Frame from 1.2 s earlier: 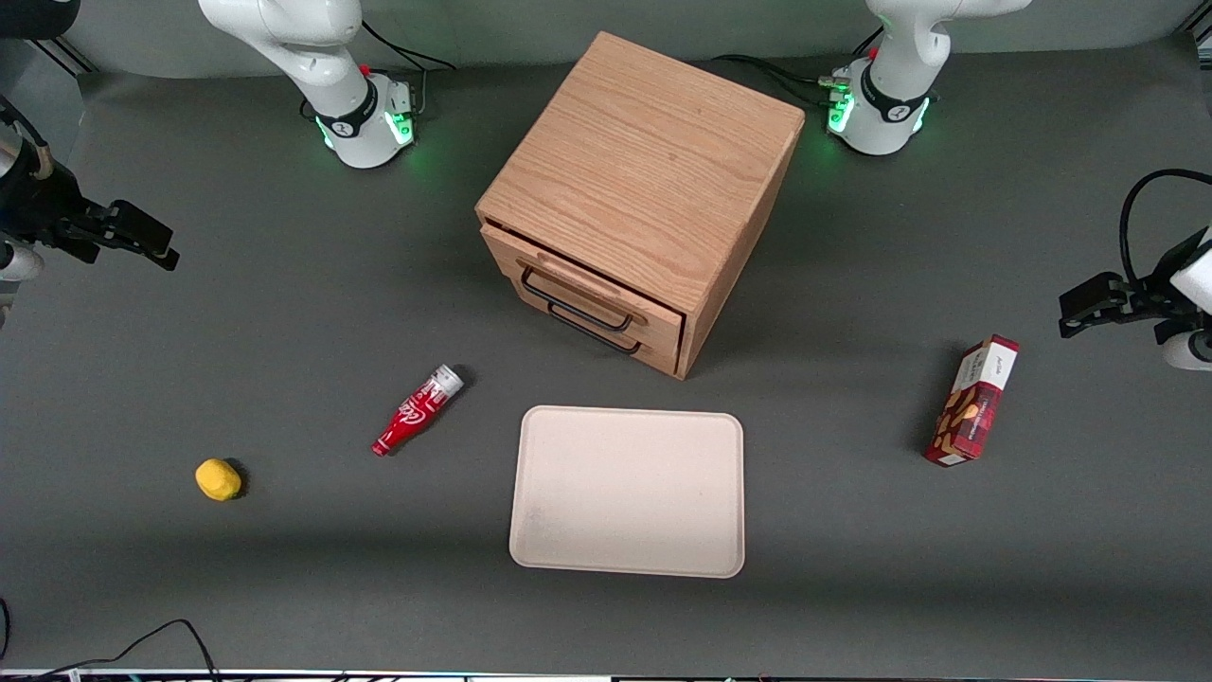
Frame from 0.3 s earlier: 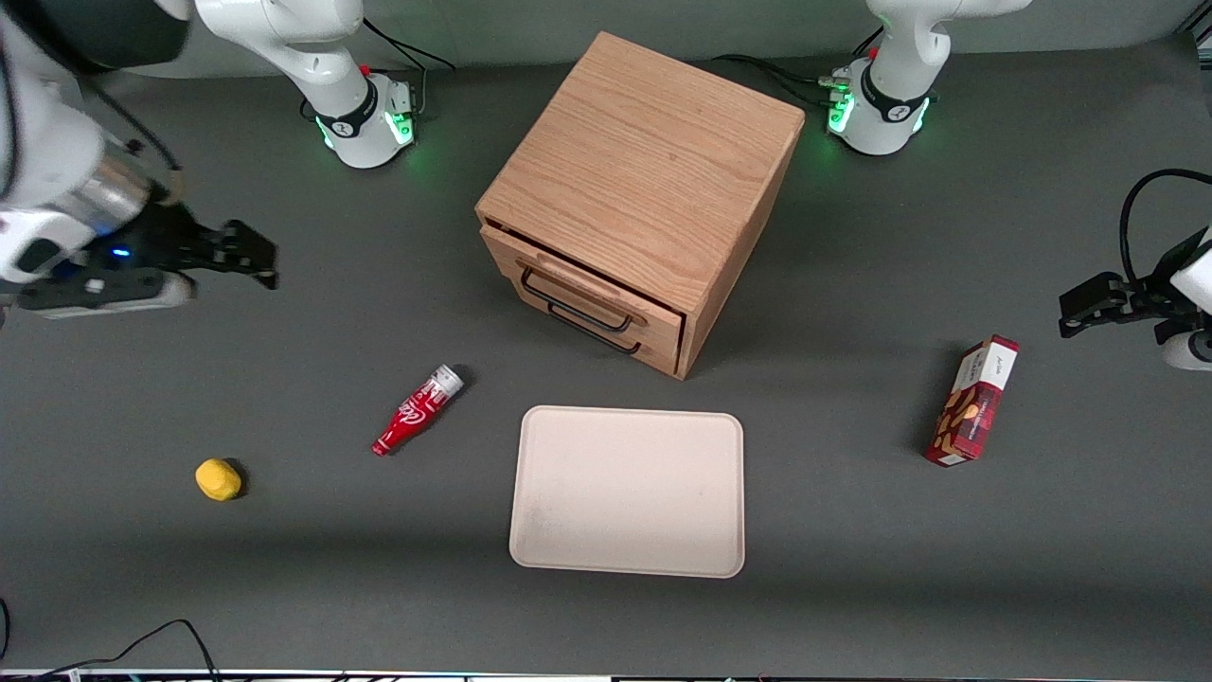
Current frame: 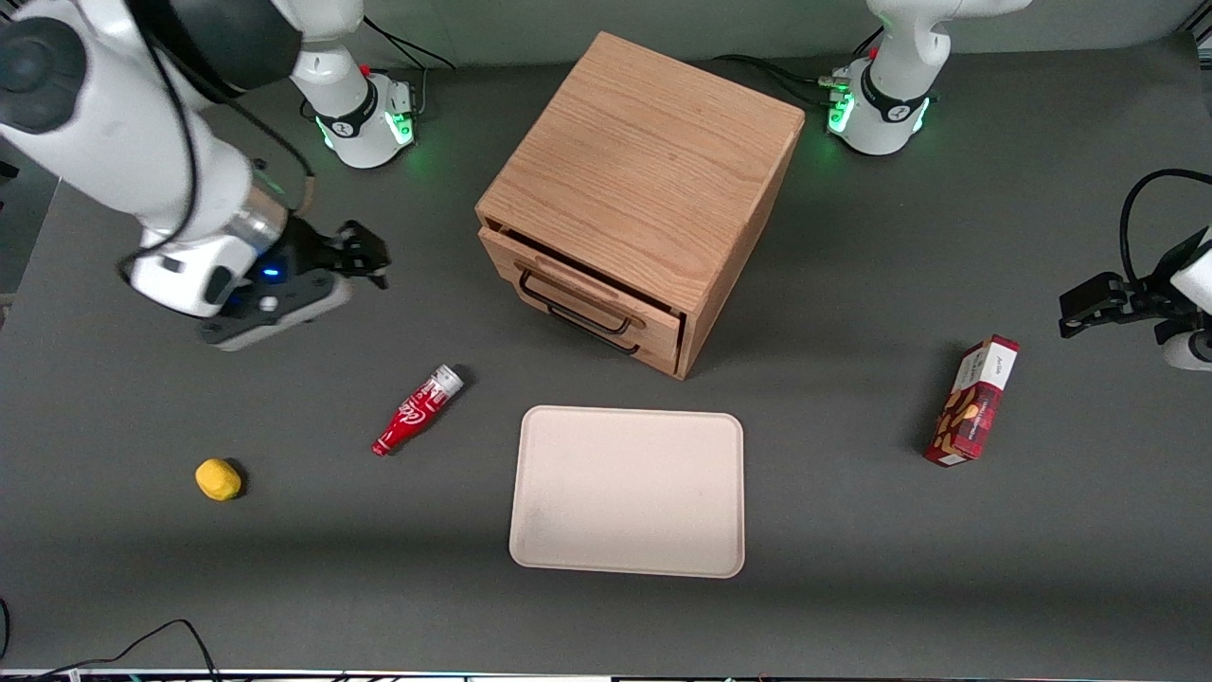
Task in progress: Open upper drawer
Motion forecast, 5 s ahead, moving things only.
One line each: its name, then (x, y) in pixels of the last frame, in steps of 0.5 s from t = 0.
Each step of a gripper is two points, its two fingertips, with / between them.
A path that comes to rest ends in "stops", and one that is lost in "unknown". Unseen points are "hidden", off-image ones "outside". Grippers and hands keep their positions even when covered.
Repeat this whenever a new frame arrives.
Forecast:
wooden upper drawer with black handle: (621, 220) (621, 222) (621, 222) (621, 222) (618, 228) (604, 253) (582, 290) (559, 330) (543, 356) stops
gripper: (311, 314)/(381, 284) (448, 313)/(503, 267) (510, 332)/(551, 281) (529, 352)/(567, 302) (533, 369)/(570, 320) (516, 391)/(552, 341) (463, 439)/(501, 387) (438, 474)/(476, 418) (410, 494)/(453, 441) (365, 514)/(417, 461) (164, 479)/(242, 431)

